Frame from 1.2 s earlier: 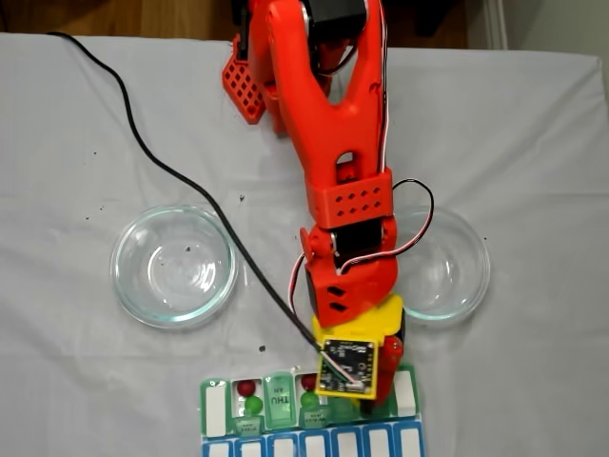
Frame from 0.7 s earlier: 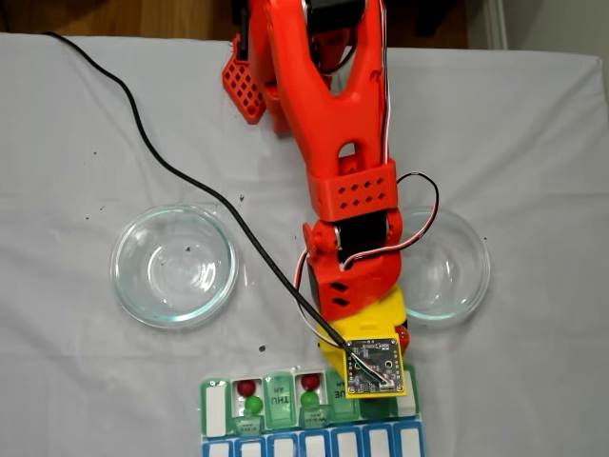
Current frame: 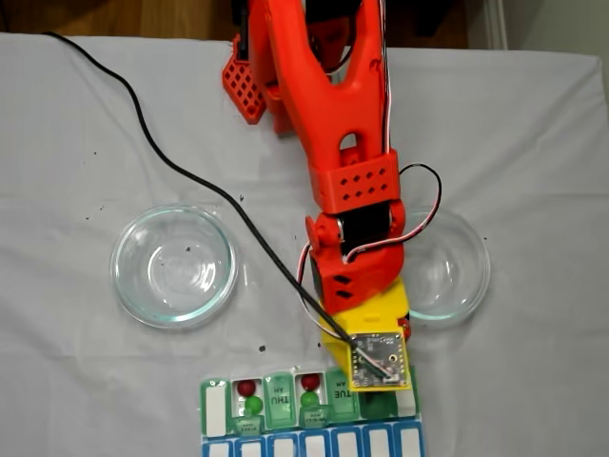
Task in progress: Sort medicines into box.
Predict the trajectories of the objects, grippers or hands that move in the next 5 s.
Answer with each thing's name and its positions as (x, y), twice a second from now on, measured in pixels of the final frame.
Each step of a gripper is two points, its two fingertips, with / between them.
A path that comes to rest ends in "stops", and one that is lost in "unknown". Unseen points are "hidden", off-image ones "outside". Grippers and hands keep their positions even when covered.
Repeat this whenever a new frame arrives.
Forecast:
green WED pill box lid: (315, 417) (315, 417) (315, 417) (315, 417) hidden hidden hidden hidden hidden hidden (310, 396)
gripper: (364, 343)/(364, 343) (361, 429)/(361, 429) (333, 454)/(333, 454) (326, 431)/(326, 431) (315, 406)/(315, 406) (313, 381)/(313, 381) (316, 380)/(316, 380) (296, 444)/(296, 444) outside (248, 435)/(248, 435) (255, 413)/(255, 413)

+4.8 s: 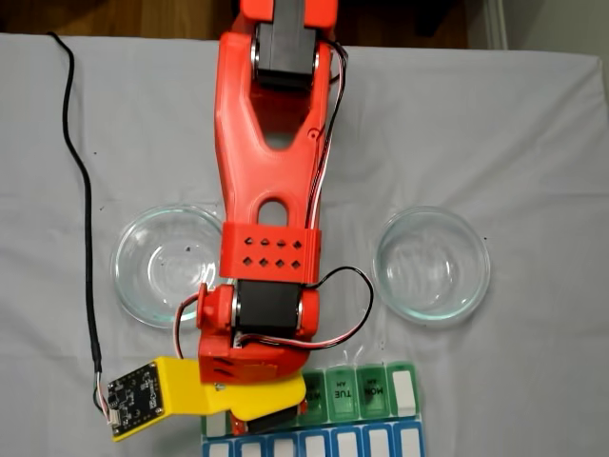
gripper: (255, 415)/(255, 415) (253, 403)/(253, 403) (245, 394)/(245, 394) (257, 378)/(257, 378) (249, 383)/(249, 383) (302, 281)/(302, 281) (296, 200)/(296, 200) (289, 199)/(289, 199) stops

